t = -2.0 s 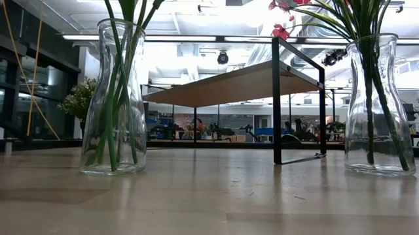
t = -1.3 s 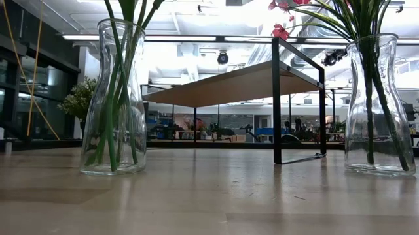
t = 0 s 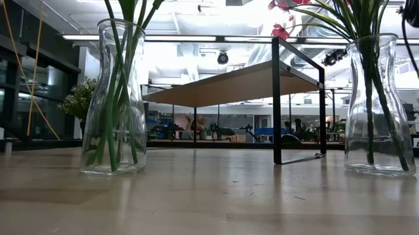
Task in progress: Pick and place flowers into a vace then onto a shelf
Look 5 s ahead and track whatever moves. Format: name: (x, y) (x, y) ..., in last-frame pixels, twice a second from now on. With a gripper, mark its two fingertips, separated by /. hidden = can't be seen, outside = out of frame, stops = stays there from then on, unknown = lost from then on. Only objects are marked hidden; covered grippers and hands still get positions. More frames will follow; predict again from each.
flower bunch with dark green stem: hidden hidden (386, 11) (380, 20) (380, 26) (380, 32) (380, 35) (380, 38) (380, 43) (380, 55) (377, 67)

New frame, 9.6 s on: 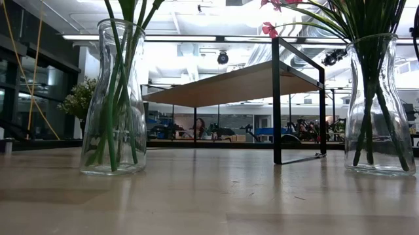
glass vase with tulips: (116, 97) (116, 97) (116, 97) (116, 97) (116, 97) (116, 97) (116, 97) (116, 97) (116, 96) (117, 89) (120, 50)
left gripper: outside outside outside outside outside (107, 83)/(90, 99) (125, 72)/(103, 88) (142, 74)/(118, 86) (153, 77)/(131, 85) (155, 70)/(137, 77) (156, 27)/(138, 36)

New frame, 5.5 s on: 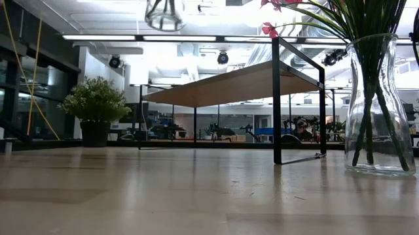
glass vase with tulips: (165, 9) (183, 16) (186, 36) (190, 55) (188, 59) stops
left gripper: outside (200, 10)/(179, 7) (199, 32)/(181, 30) (199, 54)/(183, 53) (196, 61)/(181, 60) (194, 67)/(178, 66) (197, 67)/(176, 66) (199, 65)/(175, 64) (198, 56)/(174, 54) (191, 36)/(165, 36) (187, 20)/(159, 23)

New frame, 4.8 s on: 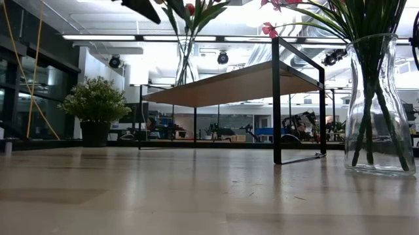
glass vase with pink flowers: (377, 104) (377, 104) (377, 104) (377, 104) (377, 104) (377, 104) (377, 104) (377, 104) (377, 104) (369, 104) (338, 104)
flower bunch with dark green stem: (376, 70) (376, 70) (376, 70) (376, 70) (375, 70) (374, 70) (373, 70) (373, 70) (372, 70) (363, 70) (331, 70)
right gripper: outside outside outside outside outside outside (388, 103)/(418, 88) (381, 95)/(417, 76) (374, 88)/(405, 65) (370, 90)/(392, 67) (368, 98)/(400, 78)

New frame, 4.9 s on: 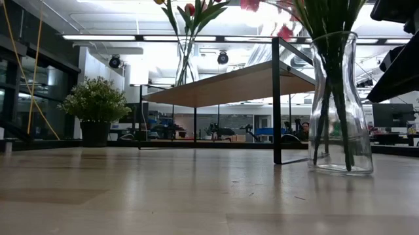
glass vase with pink flowers: (338, 104) (338, 104) (338, 104) (338, 104) (338, 104) (338, 104) (337, 104) (337, 104) (340, 99) (341, 74) hidden
flower bunch with dark green stem: (331, 70) (331, 70) (331, 70) (331, 70) (331, 70) (331, 70) (330, 70) (329, 70) (330, 68) (328, 52) hidden
right gripper: (368, 99)/(399, 78) (368, 95)/(401, 75) (377, 100)/(412, 81) (377, 102)/(415, 79) (359, 90)/(391, 55) (344, 87)/(355, 48) (336, 84)/(339, 55) (327, 81)/(324, 61) (327, 76)/(321, 61) (326, 43)/(321, 25) outside

